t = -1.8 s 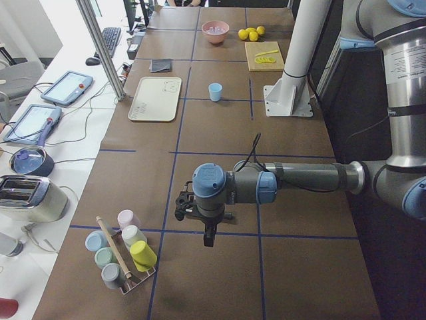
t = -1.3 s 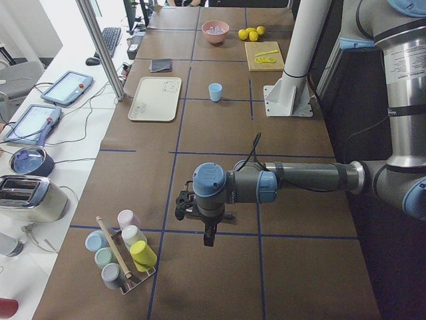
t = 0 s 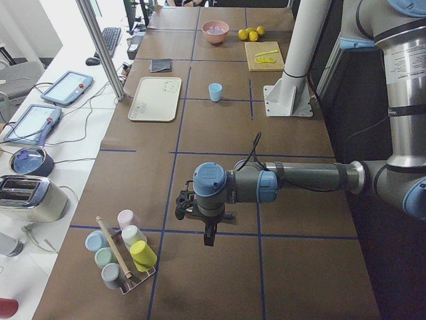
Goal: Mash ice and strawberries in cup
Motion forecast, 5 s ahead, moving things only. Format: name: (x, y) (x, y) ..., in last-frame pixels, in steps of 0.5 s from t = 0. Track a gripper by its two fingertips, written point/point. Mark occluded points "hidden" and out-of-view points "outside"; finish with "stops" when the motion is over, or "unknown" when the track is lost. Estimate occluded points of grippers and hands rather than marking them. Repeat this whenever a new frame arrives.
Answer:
ice cube: (217, 31) (217, 31) (217, 31) (217, 31) (217, 31) (217, 31) (217, 31) (216, 31) (214, 29) (212, 27) (211, 42)
robot's right gripper: (215, 9)/(211, 4) (215, 21)/(211, 17) (215, 27)/(212, 22) (216, 31)/(213, 26) (217, 34)/(214, 29) (217, 34)/(214, 30) (217, 34)/(215, 31) (218, 35)/(216, 32) (217, 35)/(216, 33) (212, 31)/(211, 29) (202, 34)/(201, 32)

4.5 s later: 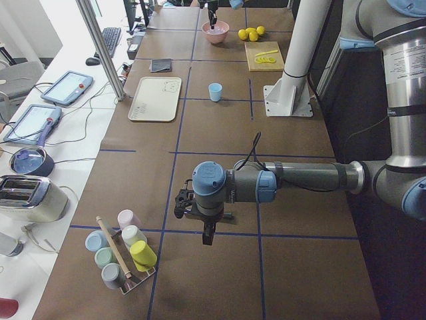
ice cube: (212, 27) (211, 42) (209, 57) (208, 70) (212, 77) (215, 84) hidden hidden hidden hidden hidden
robot's right gripper: (212, 31)/(211, 29) (202, 34)/(201, 32) (202, 55)/(202, 54) (208, 75)/(208, 73) (214, 86)/(213, 83) (216, 89)/(215, 84) (216, 90)/(215, 81) (206, 80)/(205, 72) (193, 55)/(192, 47) (197, 35)/(193, 28) (210, 29)/(205, 23)

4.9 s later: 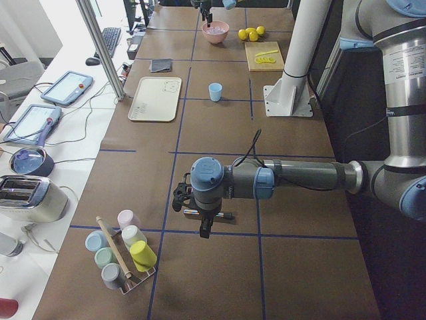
ice cube: (221, 31) (221, 31) (221, 31) (221, 31) (220, 27) (218, 24) (217, 22) (216, 41) (214, 59) (215, 70) (217, 77)
robot's right gripper: (208, 29)/(203, 23) (217, 28)/(211, 23) (221, 31)/(215, 26) (222, 32)/(216, 28) (221, 32)/(218, 30) (219, 30)/(217, 28) (217, 23)/(215, 22) (210, 34)/(209, 32) (213, 60)/(213, 58) (214, 77)/(214, 75) (216, 83)/(217, 80)

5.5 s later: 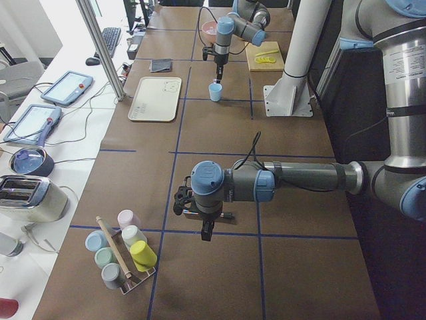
robot's right gripper: (218, 85)/(218, 81) (218, 86)/(218, 77) (207, 74)/(207, 65) (199, 50)/(197, 42) (203, 27)/(200, 21) (211, 24)/(207, 18) (213, 28)/(209, 23) (215, 33)/(211, 27) (215, 33)/(212, 28) stops

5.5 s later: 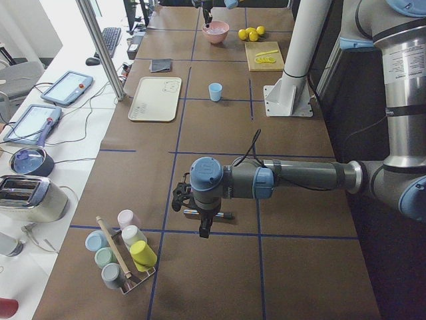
ice cube: (208, 26) (206, 47) (207, 65) (210, 76) (211, 79) (213, 82) hidden hidden hidden hidden hidden
robot's left gripper: (207, 233)/(212, 209) (207, 232)/(212, 208) (207, 232)/(212, 208) (207, 232)/(212, 208) (207, 231)/(212, 207) (206, 231)/(212, 207) (205, 229)/(211, 205) (200, 225)/(206, 201) (190, 220)/(199, 197) (183, 215)/(192, 193) (180, 192)/(189, 172)
robot's right gripper: (208, 29)/(206, 28) (204, 48)/(203, 46) (207, 72)/(207, 70) (212, 81)/(212, 79) (214, 85)/(214, 82) (215, 88)/(215, 79) (206, 77)/(205, 69) (194, 50)/(192, 42) (202, 20)/(198, 14) (218, 5)/(214, 0) outside

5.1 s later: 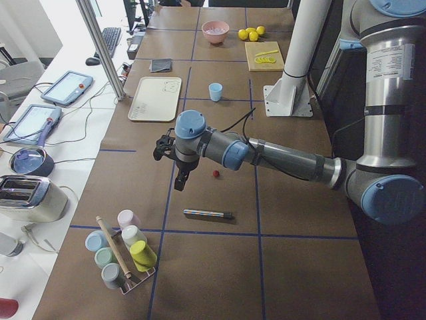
red strawberry: (216, 173) (216, 173) (216, 173) (216, 173) (216, 173) (215, 172) (215, 170) (214, 168) (211, 150) (206, 125) (202, 104)
robot's left gripper: (181, 189)/(189, 169) (195, 172)/(199, 153) (207, 171)/(210, 155) (210, 178)/(213, 163) (214, 178)/(216, 163) (214, 180)/(216, 165) (215, 181)/(217, 169) (215, 174)/(215, 169) (207, 158)/(208, 153) (198, 128)/(199, 123) (204, 102)/(205, 98)

